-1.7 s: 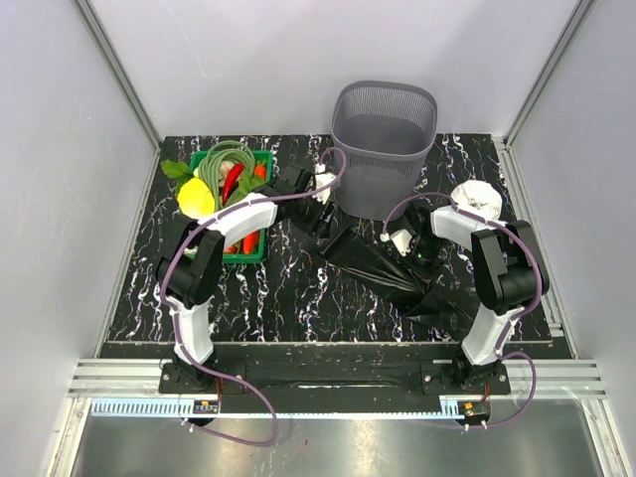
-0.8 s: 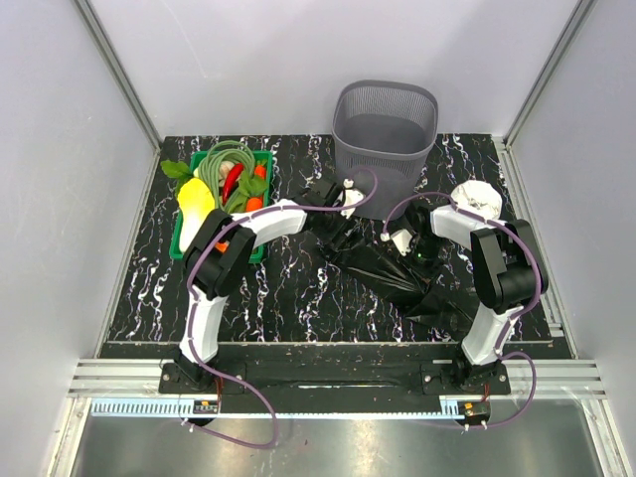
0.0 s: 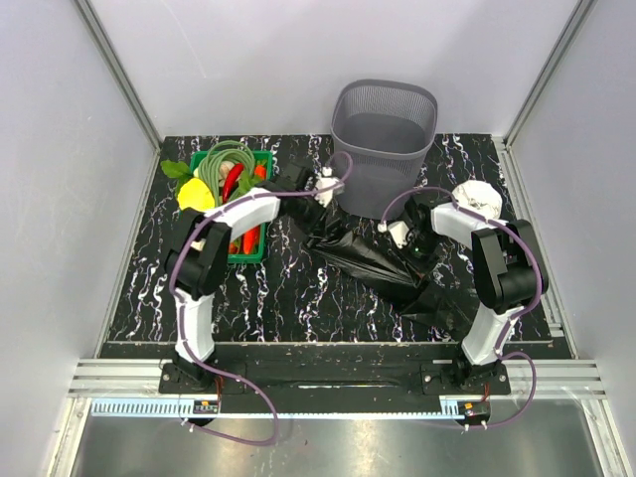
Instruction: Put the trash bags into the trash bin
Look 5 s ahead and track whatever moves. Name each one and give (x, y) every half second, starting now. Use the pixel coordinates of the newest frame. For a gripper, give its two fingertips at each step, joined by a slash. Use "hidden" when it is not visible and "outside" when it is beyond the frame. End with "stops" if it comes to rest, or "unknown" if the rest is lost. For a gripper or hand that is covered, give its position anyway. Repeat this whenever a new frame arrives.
black trash bag: (394, 279) (389, 270) (385, 263) (381, 255) (369, 236) (359, 229) (341, 220) (338, 224) (337, 228) stops
left gripper: (321, 234)/(325, 231) (317, 218)/(320, 215) (317, 209)/(321, 207) (315, 196)/(319, 193) (297, 161)/(300, 157) (275, 148)/(278, 144) (242, 126)/(245, 122) (228, 134)/(232, 130) (215, 141)/(220, 138) (214, 145)/(219, 141) (227, 148)/(231, 143)
right gripper: (418, 279)/(428, 275) (407, 270)/(418, 266) (402, 266)/(414, 263) (396, 261)/(411, 260) (392, 253)/(408, 252) (392, 257)/(409, 255) (396, 265)/(412, 263) (404, 278)/(419, 275) (412, 290)/(424, 286) stops

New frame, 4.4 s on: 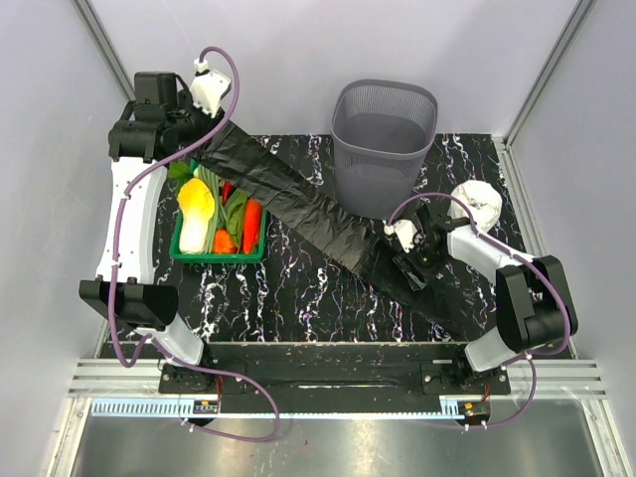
black trash bag: (336, 230) (336, 230) (339, 228) (342, 227) (340, 223) (337, 219) (333, 214) (329, 210) (324, 209) stops
left gripper: (213, 144)/(218, 140) (226, 148)/(230, 143) (233, 147)/(236, 142) (239, 145)/(242, 140) (239, 142)/(241, 138) (236, 139)/(238, 134) (232, 136)/(234, 132) (223, 134)/(225, 130) (216, 134)/(218, 130) (209, 134)/(211, 130) (205, 135)/(207, 131)

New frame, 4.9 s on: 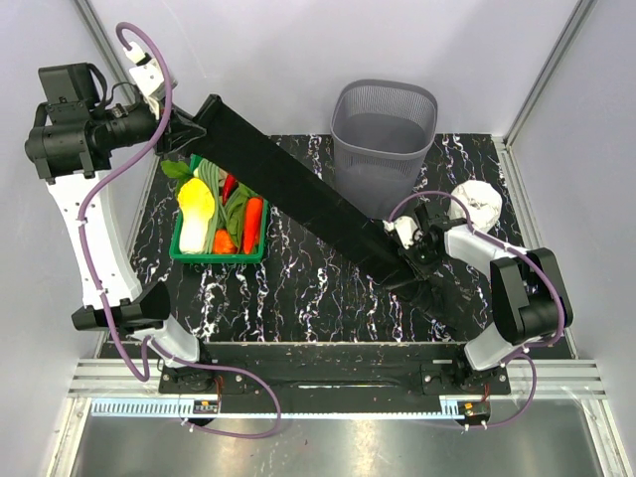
black trash bag: (320, 210) (322, 214) (324, 217) (325, 219) (325, 219) (327, 222) (336, 229) (345, 237) (364, 255) (377, 270) (388, 281)
left gripper: (205, 134)/(207, 130) (207, 138)/(209, 134) (209, 141)/(211, 137) (209, 142)/(210, 138) (208, 143)/(210, 139) (211, 148)/(213, 144) (222, 158)/(224, 154) (233, 169)/(235, 165) (267, 196)/(269, 193) (282, 225)/(287, 223) (293, 250)/(301, 248)
right gripper: (417, 280)/(427, 277) (414, 283)/(425, 280) (410, 281)/(422, 277) (403, 265)/(416, 261) (382, 240)/(402, 239) (363, 223)/(389, 222) (355, 229)/(383, 226) (348, 234)/(376, 231) (359, 254)/(385, 249) (373, 264)/(397, 260) (386, 271)/(407, 268)

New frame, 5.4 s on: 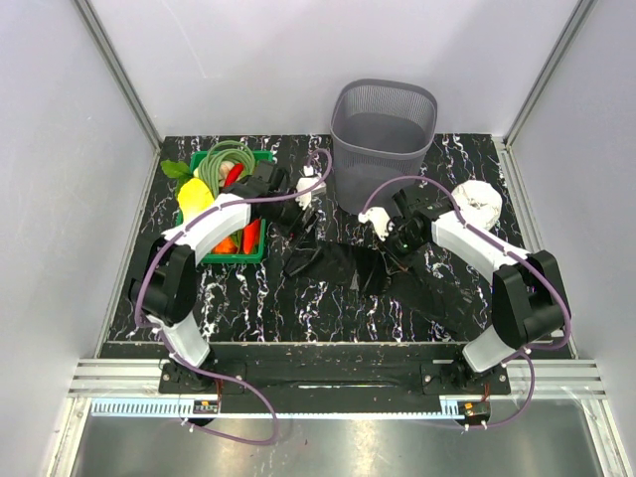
left gripper: (296, 245)/(316, 244) (313, 237)/(343, 243) (325, 240)/(356, 249) (329, 247)/(358, 258) (329, 243)/(358, 254) (319, 237)/(348, 249) (317, 237)/(345, 248) (311, 236)/(339, 245) (305, 236)/(332, 244) (305, 238)/(333, 247) (310, 244)/(339, 253)
right gripper: (387, 273)/(408, 269) (385, 272)/(408, 270) (384, 272)/(408, 270) (385, 273)/(409, 271) (386, 271)/(409, 270) (389, 267)/(408, 271) (388, 265)/(407, 271) (386, 263)/(405, 268) (387, 263)/(405, 268) (392, 259)/(407, 268) (374, 251)/(392, 262)

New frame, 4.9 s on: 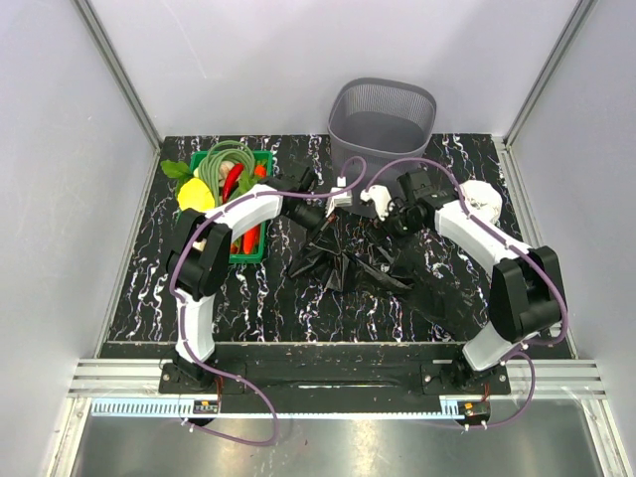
left gripper: (310, 244)/(339, 253) (312, 241)/(340, 250) (312, 241)/(340, 250) (306, 240)/(336, 249) (300, 238)/(329, 247) stops
right gripper: (375, 247)/(393, 260) (368, 275)/(390, 272) (368, 274)/(391, 269) (365, 268)/(388, 264) (363, 267)/(383, 263) (360, 267)/(380, 261) (356, 269)/(379, 261) (350, 269)/(373, 261) (359, 269)/(381, 263) (360, 268)/(381, 263) (363, 273)/(379, 268)

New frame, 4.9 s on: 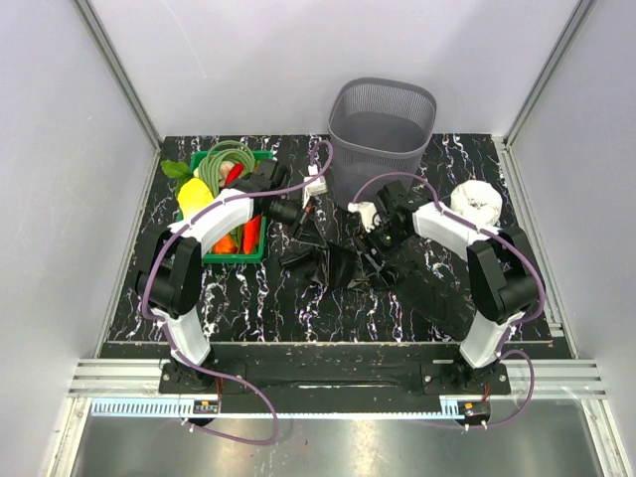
left gripper: (297, 240)/(327, 247) (303, 233)/(328, 238) (306, 230)/(330, 236) (302, 220)/(322, 226) (299, 222)/(318, 228) (289, 223)/(310, 227) (278, 253)/(304, 256) (288, 268)/(314, 266) (296, 268)/(320, 266) (300, 266)/(323, 265) (300, 266)/(326, 267)
right gripper: (365, 276)/(382, 269) (350, 249)/(362, 255) (338, 255)/(351, 263) (332, 259)/(345, 269) (326, 262)/(339, 272) (326, 260)/(338, 268) (342, 268)/(357, 275) (357, 276)/(376, 270) (361, 278)/(381, 267) (362, 278)/(382, 267) (372, 275)/(387, 266)

